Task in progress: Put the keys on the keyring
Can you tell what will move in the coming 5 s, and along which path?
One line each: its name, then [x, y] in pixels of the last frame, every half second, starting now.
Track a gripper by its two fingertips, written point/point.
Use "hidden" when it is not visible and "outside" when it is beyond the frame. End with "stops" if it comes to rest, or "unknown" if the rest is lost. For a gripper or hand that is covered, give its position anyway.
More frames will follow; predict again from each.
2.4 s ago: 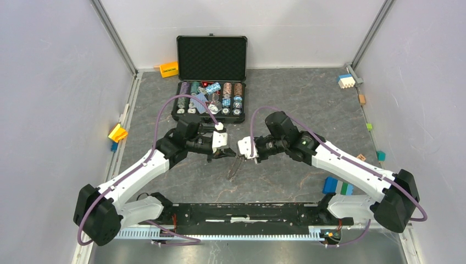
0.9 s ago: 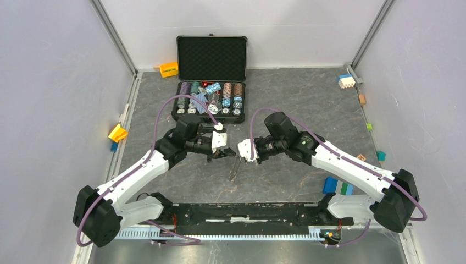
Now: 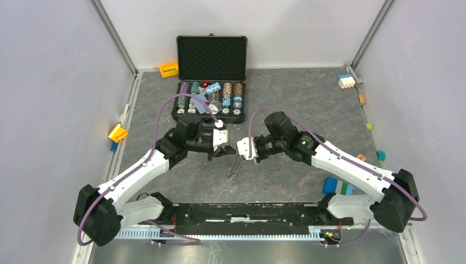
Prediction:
large metal keyring: [235, 165] [235, 164] [234, 162] [234, 160] [236, 156] [238, 151] [239, 149] [239, 150] [239, 151] stops
small dark key: [240, 156] [239, 156] [239, 155] [239, 153] [239, 151] [240, 147] stops
robot's left gripper: [236, 152]/[236, 152] [237, 151]/[237, 151] [237, 150]/[237, 150] [236, 146]/[236, 146] [237, 142]/[237, 142] stops
robot's right gripper: [240, 153]/[240, 153] [240, 153]/[240, 153] [241, 152]/[241, 152] [242, 148]/[242, 148] [242, 150]/[242, 145] [247, 143]/[248, 132] [245, 145]/[245, 136] [242, 144]/[242, 139] [241, 143]/[241, 141] stops

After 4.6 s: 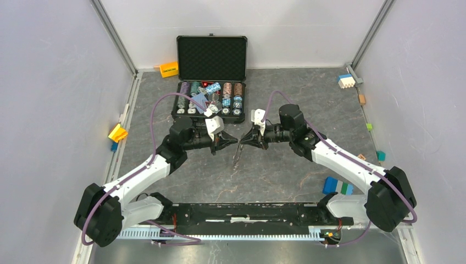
robot's right gripper: [240, 141]/[240, 141] [242, 141]/[242, 141] [242, 141]/[242, 141] [242, 141]/[242, 141] [242, 141]/[242, 141] [244, 142]/[245, 136] [249, 141]/[250, 134] [246, 144]/[246, 143] [246, 144]/[246, 144] [246, 146]/[246, 143] [247, 145]/[247, 140]

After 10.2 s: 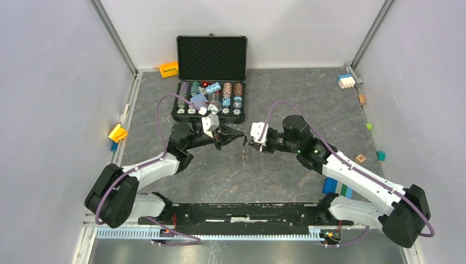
robot's left gripper: [244, 133]/[244, 133] [245, 141]/[245, 141] [245, 143]/[245, 143] [245, 133]/[245, 140] [244, 138]/[244, 140] [246, 141]/[246, 142] stops
robot's right gripper: [248, 143]/[250, 135] [248, 143]/[249, 137] [245, 143]/[245, 143] [246, 139]/[246, 139] [247, 140]/[247, 140] [247, 140]/[247, 140] [247, 140]/[247, 139] [251, 143]/[252, 134] [249, 146]/[249, 141] stops

